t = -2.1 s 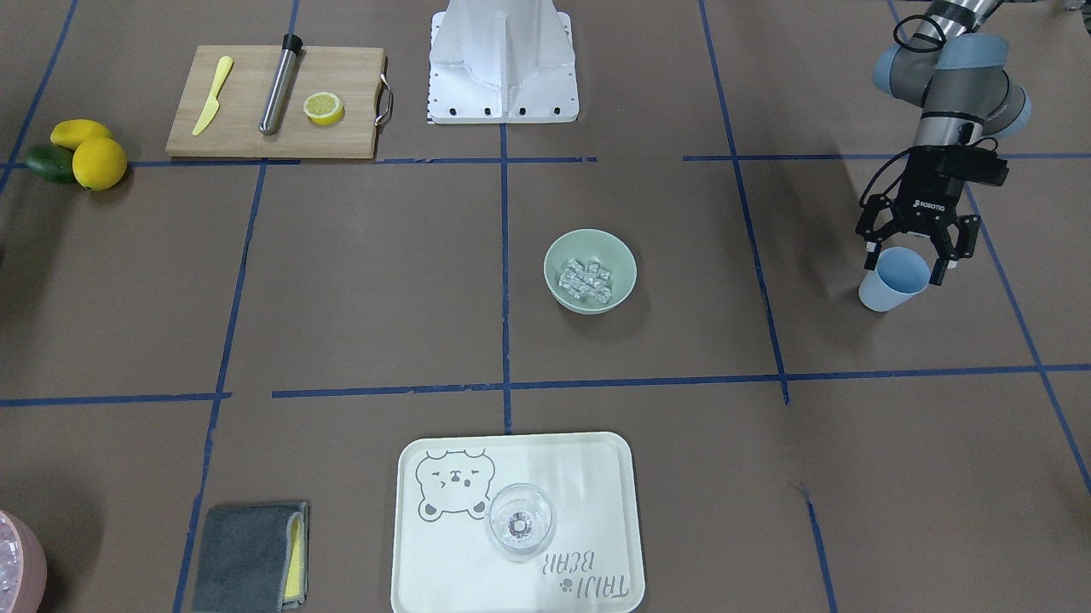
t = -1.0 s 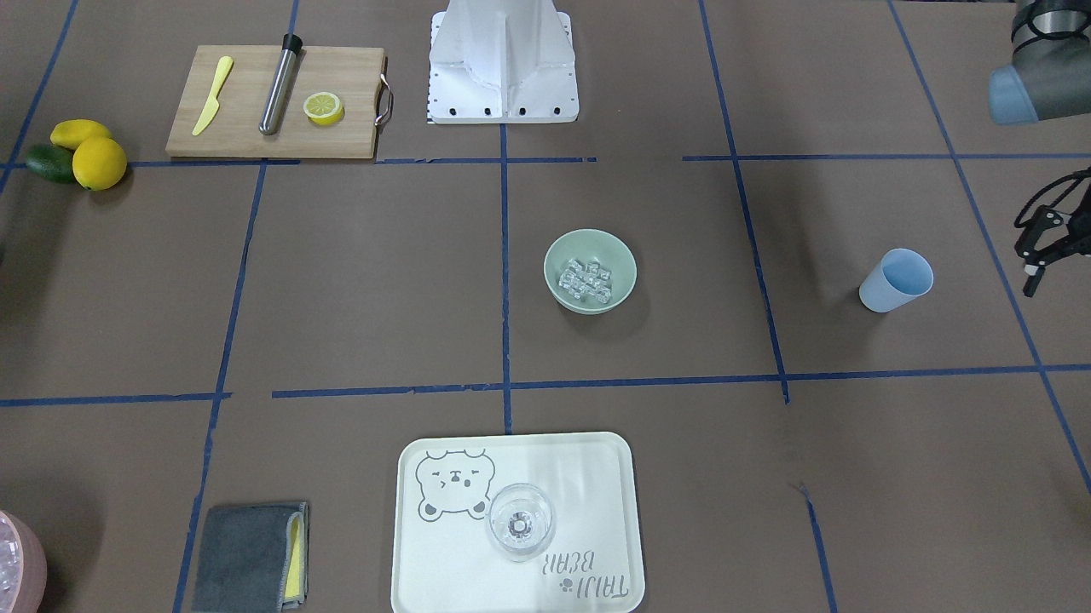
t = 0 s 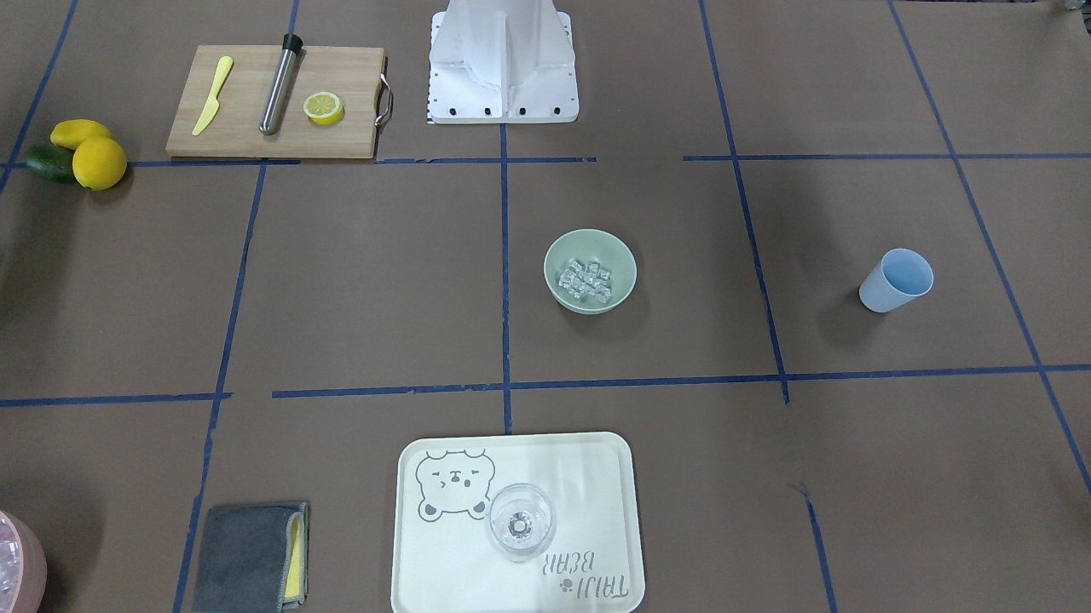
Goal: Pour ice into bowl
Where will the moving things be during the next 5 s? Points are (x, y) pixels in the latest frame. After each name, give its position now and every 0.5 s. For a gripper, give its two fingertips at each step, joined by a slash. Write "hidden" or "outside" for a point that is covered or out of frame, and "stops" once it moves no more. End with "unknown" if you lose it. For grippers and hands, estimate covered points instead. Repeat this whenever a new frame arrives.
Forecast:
green bowl with ice: (590, 271) (590, 271) (590, 271) (590, 271) (590, 271) (590, 271) (590, 271) (592, 273) (590, 277) (488, 308) (358, 297)
robot's right gripper: outside outside (105, 215)/(27, 246) (357, 253)/(284, 273) (536, 278)/(469, 284) (583, 279)/(523, 282) (565, 287)/(512, 292) (547, 290)/(539, 291) (548, 288)/(544, 288) (441, 323)/(437, 324) (264, 347)/(260, 347)

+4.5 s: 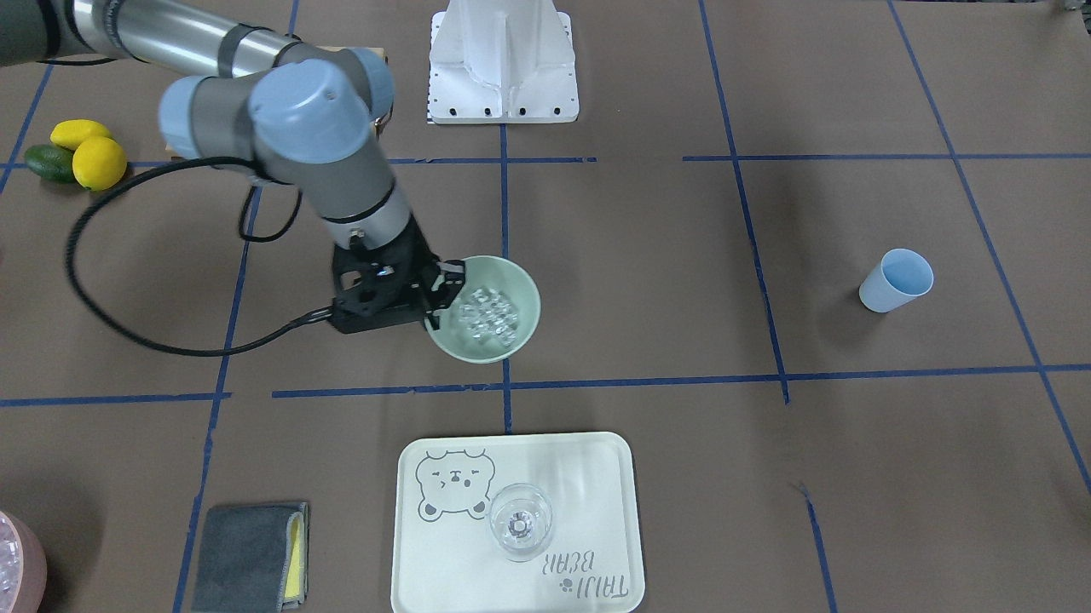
green bowl with ice: (482, 310) (351, 296) (219, 282) (153, 276) (145, 275) stops
robot's right gripper: (430, 326)/(427, 327) (255, 346)/(252, 347) (148, 314)/(145, 315) (104, 278)/(101, 278) (95, 275)/(92, 276) (94, 285)/(91, 286) (102, 288)/(97, 289) (118, 284)/(86, 290) (88, 281)/(27, 295) outside outside

